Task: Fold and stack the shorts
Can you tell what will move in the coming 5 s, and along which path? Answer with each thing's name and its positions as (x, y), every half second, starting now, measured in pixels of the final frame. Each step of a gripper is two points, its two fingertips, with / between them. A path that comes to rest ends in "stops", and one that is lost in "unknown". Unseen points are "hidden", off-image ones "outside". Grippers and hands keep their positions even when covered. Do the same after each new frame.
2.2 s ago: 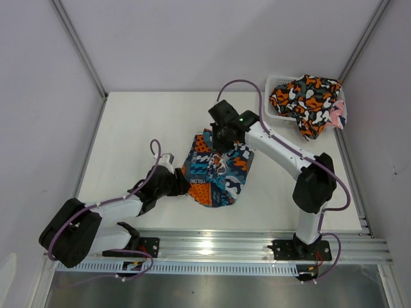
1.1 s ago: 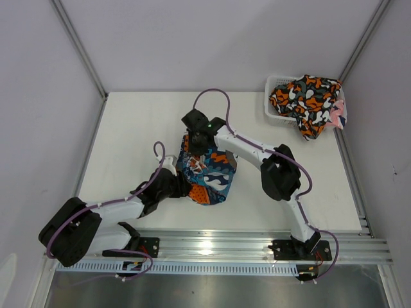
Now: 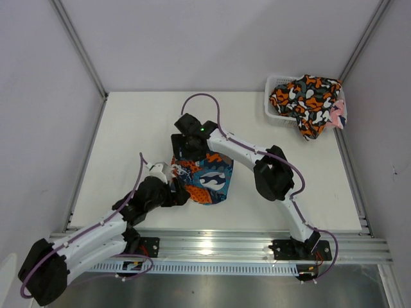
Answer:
blue and orange patterned shorts: (202, 168) (203, 166) (203, 166) (203, 166) (203, 166) (202, 163) (200, 153) (195, 138) (181, 124) (156, 116) (138, 113)
robot's left gripper: (172, 195)/(189, 194) (171, 197)/(188, 192) (179, 203)/(191, 190) (184, 202)/(196, 187) (194, 198)/(204, 183) (197, 186)/(201, 175) (183, 168)/(183, 168) (177, 149)/(177, 149) (158, 113)/(158, 113) (128, 123)/(128, 123) (112, 113)/(112, 113)
robot's right gripper: (177, 163)/(193, 161) (193, 149)/(211, 149) (209, 151)/(226, 153) (217, 148)/(235, 151) (225, 144)/(243, 148) (230, 146)/(247, 150) (233, 147)/(250, 150) (231, 149)/(248, 151) (228, 152)/(244, 153) (226, 156)/(241, 157) (221, 161)/(235, 161)

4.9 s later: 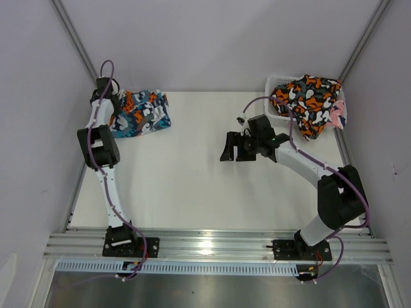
blue and orange patterned shorts: (139, 114) (133, 108) (127, 109) stops
orange camouflage shorts: (307, 103) (307, 103) (307, 103) (307, 103) (307, 103) (307, 103) (307, 103) (306, 103) (293, 93) (262, 97) (211, 148)
robot's left gripper: (114, 115)/(114, 115) (104, 104)/(107, 103) (86, 103)/(106, 99) (98, 108)/(117, 96) (138, 132)/(158, 122) (140, 152)/(158, 143) (138, 157)/(157, 149) (138, 158)/(157, 151) (137, 158)/(157, 151) (134, 157)/(154, 151) (123, 156)/(143, 149)
robot's right gripper: (221, 159)/(236, 160) (220, 161)/(234, 161) (221, 163)/(235, 163) (232, 155)/(248, 154) (259, 117)/(280, 123) (284, 98)/(303, 105) (285, 108)/(303, 111) (299, 109)/(299, 109) (301, 63)/(301, 63) (259, 42)/(259, 42) (186, 96)/(186, 96)

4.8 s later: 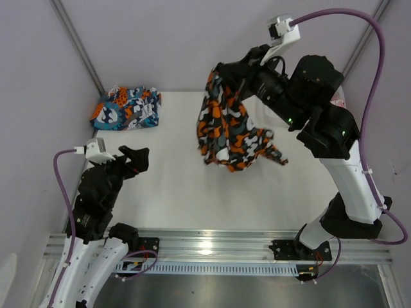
orange camouflage shorts: (232, 127) (182, 176) (186, 192) (192, 193) (193, 193) stops
robot's left gripper: (127, 155)/(147, 148) (106, 160)/(128, 152) (120, 154)/(143, 153) (156, 156)/(176, 159) (178, 162)/(199, 168) (184, 165)/(205, 172) (185, 165)/(207, 173) (211, 180)/(229, 196) (213, 188)/(230, 201) (221, 188)/(231, 195) (221, 192)/(230, 198)
robot's right gripper: (218, 66)/(218, 66) (184, 111)/(184, 111) (232, 150)/(232, 150) (241, 147)/(258, 152) (245, 180)/(255, 183) (242, 182)/(249, 185) (239, 188)/(245, 189) (248, 189)/(248, 189) (250, 189)/(250, 189) stops

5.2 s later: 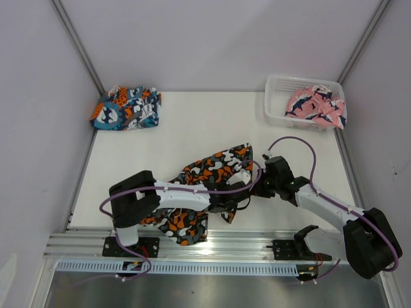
orange camouflage shorts: (196, 194) (196, 193) (196, 188) (180, 173) (163, 157) (167, 150) (188, 149) (190, 147) (191, 177) (197, 182) (210, 161)
robot's left gripper: (220, 194)/(229, 200) (221, 194)/(221, 194) (203, 154)/(203, 154) (159, 97)/(159, 97) (87, 95)/(87, 95) (74, 123)/(74, 123) (131, 70)/(131, 70) (35, 109)/(35, 109) (49, 125)/(49, 125) (170, 95)/(170, 95) (177, 103)/(177, 103)
robot's right gripper: (251, 192)/(251, 192) (251, 192)/(251, 192) (256, 183)/(256, 183) (257, 147)/(257, 147) (282, 136)/(282, 136) (323, 150)/(323, 150) (302, 113)/(302, 113) (341, 135)/(341, 135) (363, 155)/(363, 155) (263, 113)/(263, 113) (262, 110)/(262, 110)

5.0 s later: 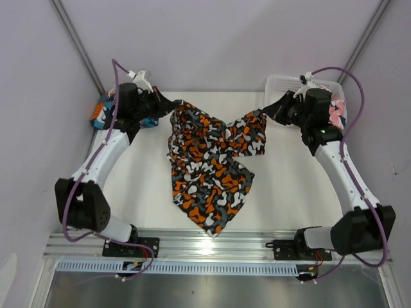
orange camouflage shorts: (210, 162) (210, 157) (206, 158) (209, 186) (200, 179) (202, 167) (204, 164) stops
robot's left gripper: (176, 105)/(176, 105) (172, 98)/(172, 98) (121, 129)/(121, 129) (157, 101)/(157, 101) (184, 113)/(184, 113) (190, 100)/(190, 100) (183, 100)/(183, 100) (175, 101)/(186, 96) (165, 101)/(181, 94) (152, 134)/(171, 129) (147, 161)/(164, 152)
robot's right gripper: (264, 110)/(264, 110) (263, 112)/(263, 112) (317, 165)/(317, 165) (295, 120)/(295, 120) (255, 128)/(255, 128) (263, 129)/(263, 129) (271, 133)/(271, 133) (274, 135)/(277, 137) (275, 121)/(284, 126) (226, 167)/(239, 167) (193, 203)/(206, 196)

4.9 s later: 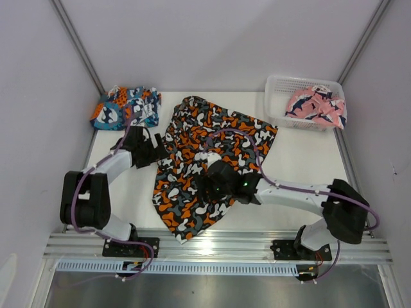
orange camouflage shorts: (204, 163) (204, 163) (204, 163) (200, 161) (197, 161) (197, 163) (196, 165) (195, 166) (193, 166) (190, 167) (187, 172)
robot's left gripper: (150, 163)/(168, 156) (150, 158)/(162, 148) (160, 150)/(161, 149) (148, 145)/(148, 145) (140, 148)/(140, 148) (139, 149)/(139, 149) (137, 145)/(137, 145) (134, 149)/(134, 149) (130, 147)/(130, 147) (123, 147)/(123, 147) (120, 151)/(120, 151)
robot's right gripper: (198, 197)/(211, 191) (187, 213)/(198, 205) (185, 220)/(194, 211) (176, 239)/(185, 226) (175, 246)/(182, 233) (178, 244)/(179, 241) (181, 253)/(181, 253) (186, 259)/(186, 259) (193, 247)/(193, 247) (203, 238)/(203, 238) (197, 266)/(197, 266)

